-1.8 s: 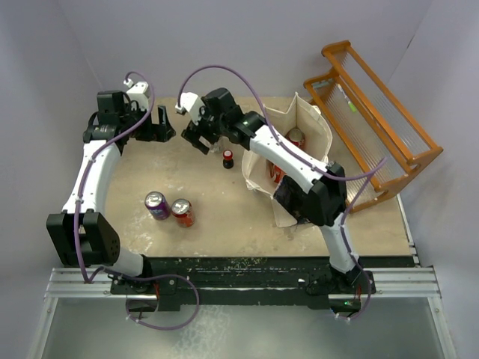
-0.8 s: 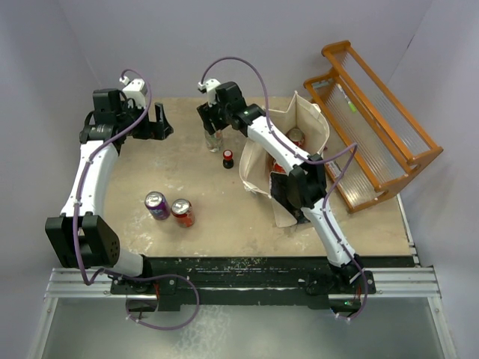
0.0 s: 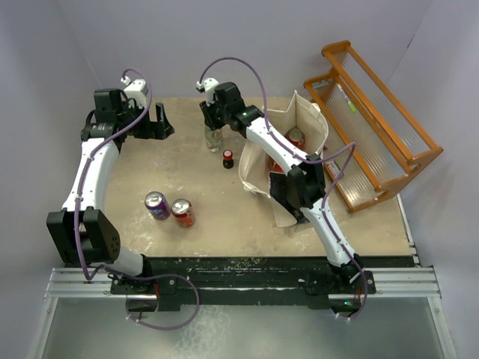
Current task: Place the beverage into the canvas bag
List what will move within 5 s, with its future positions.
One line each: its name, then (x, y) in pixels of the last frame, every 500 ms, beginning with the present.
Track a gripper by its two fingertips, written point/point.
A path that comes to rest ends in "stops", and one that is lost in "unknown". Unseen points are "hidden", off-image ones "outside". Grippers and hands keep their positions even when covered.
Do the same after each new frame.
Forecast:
clear glass bottle: (214, 138) (221, 105) (254, 89) (286, 123) (286, 161) (291, 182) hidden hidden (295, 184) (291, 183) (286, 182)
robot's left gripper: (151, 127)/(174, 130) (168, 125)/(187, 128) (206, 128)/(219, 132) (249, 144)/(256, 147) (256, 152)/(260, 153) (262, 150)/(262, 150) (261, 148)/(261, 148) stops
robot's right gripper: (206, 122)/(211, 119) (209, 101)/(215, 97) (240, 51)/(248, 45) (286, 98)/(295, 91) (272, 148)/(278, 141) (285, 175)/(290, 168) (292, 186)/(297, 178) (294, 188)/(299, 181) (292, 178)/(297, 172) (281, 163)/(287, 157) (277, 171)/(283, 165)

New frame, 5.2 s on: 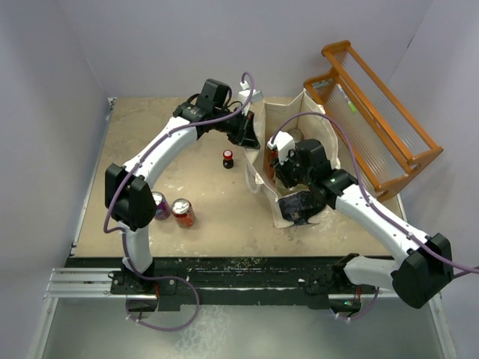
clear glass bottle: (286, 182) (287, 185) (289, 187) (290, 189) (291, 189) stops
robot's left gripper: (260, 146)/(260, 146) (260, 146)/(260, 146) (260, 147)/(260, 147) (260, 146)/(260, 146) (260, 146)/(260, 146) (260, 146)/(260, 146) (260, 146)/(260, 146) (260, 146)/(260, 146) (260, 146)/(260, 146) (259, 150)/(259, 150) (258, 156)/(258, 156)
robot's right gripper: (276, 174)/(282, 168) (277, 176)/(283, 172) (276, 176)/(281, 171) (279, 182)/(284, 177) (280, 188)/(289, 177) (275, 183)/(288, 168) (273, 178)/(289, 161) (275, 170)/(292, 152) (294, 185)/(305, 168) (296, 197)/(303, 182) (297, 201)/(303, 187)

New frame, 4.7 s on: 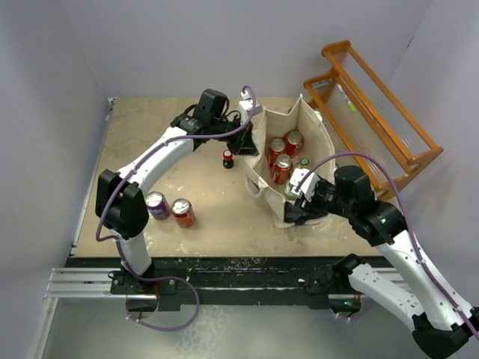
clear glass bottle: (294, 188) (294, 188) (294, 188) (294, 188) (294, 188) (294, 188) (295, 187) (298, 186) (301, 185) (304, 185) (306, 185)
robot's left gripper: (258, 153)/(258, 153) (258, 159)/(258, 159) (256, 159)/(257, 161) (253, 148)/(261, 163) (236, 132)/(247, 145) (232, 128)/(245, 142) stops
robot's right gripper: (297, 201)/(303, 186) (296, 202)/(302, 188) (292, 195)/(302, 177) (291, 178)/(306, 158) (285, 170)/(301, 153) (292, 175)/(307, 162) (290, 178)/(301, 168) (296, 183)/(301, 178) (303, 182)/(309, 178) (307, 180)/(313, 176) (303, 183)/(315, 173)

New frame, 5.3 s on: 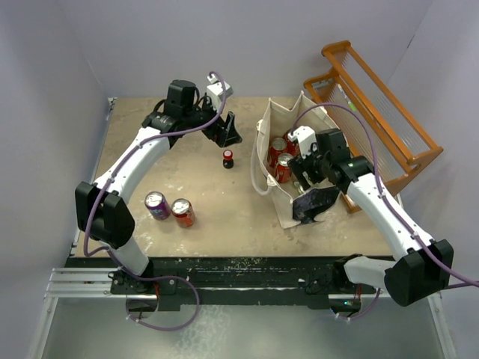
red soda can: (183, 213) (183, 213) (183, 213) (183, 213) (183, 213) (183, 213) (183, 213) (188, 208) (209, 196) (250, 186) (288, 177)
robot's left gripper: (227, 125)/(241, 139) (226, 124)/(240, 138) (192, 121)/(211, 130) (137, 129)/(162, 129) (119, 141)/(144, 136) (121, 143)/(145, 137) (124, 147)/(147, 141) (125, 147)/(148, 142) (153, 134)/(174, 134) (213, 122)/(228, 131) (253, 134)/(265, 142)
robot's right gripper: (299, 179)/(318, 164) (297, 158)/(318, 146) (272, 137)/(291, 119) (200, 164)/(208, 140) (181, 213)/(180, 186) (182, 220)/(181, 194) (182, 226)/(181, 203) (177, 221)/(178, 204) (196, 180)/(198, 160) (260, 138)/(272, 114) (282, 173)/(294, 155)

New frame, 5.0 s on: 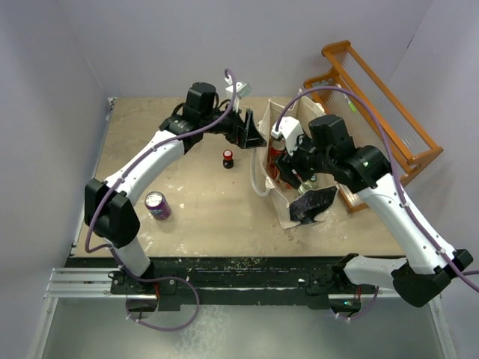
red soda can: (288, 176) (287, 195) (289, 197) (288, 196) (286, 196) (286, 197) (285, 195) (285, 193) stops
robot's left gripper: (254, 135)/(266, 143) (264, 142)/(267, 144) (269, 148)/(269, 148) (269, 150)/(269, 150) (270, 150)/(270, 150) (270, 151)/(270, 151) (270, 151)/(270, 151) (268, 151)/(268, 151) (268, 149)/(268, 149) stops
robot's right gripper: (280, 175)/(293, 158) (280, 199)/(289, 182) (284, 201)/(295, 185) (282, 199)/(294, 184) (284, 202)/(293, 186) (287, 205)/(295, 189) (287, 202)/(294, 186) (286, 200)/(293, 184) (286, 195)/(296, 175) (286, 184)/(298, 162) (285, 169)/(300, 148)

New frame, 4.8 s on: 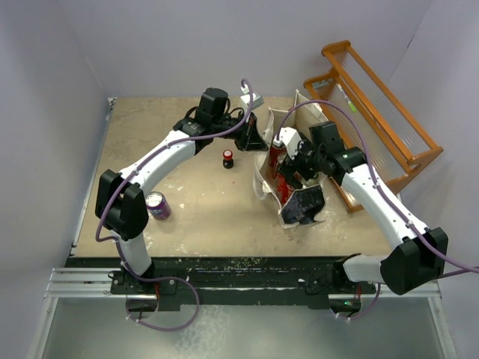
robot's left gripper: (268, 148)/(268, 148) (268, 147)/(268, 147) (268, 147)/(268, 147) (265, 143)/(265, 143) (266, 141)/(266, 141) (268, 132)/(268, 132) (264, 136)/(264, 136) (258, 137)/(263, 143) (219, 103)/(234, 119) (152, 154)/(172, 172) (143, 190)/(160, 205)
robot's right gripper: (286, 181)/(299, 159) (284, 158)/(296, 144) (282, 163)/(286, 157) (287, 172)/(290, 168) (289, 180)/(290, 178) (289, 191)/(289, 189) (287, 192)/(289, 189) (280, 165)/(287, 155) (272, 115)/(284, 103) (237, 115)/(250, 99) (232, 115)/(246, 98)

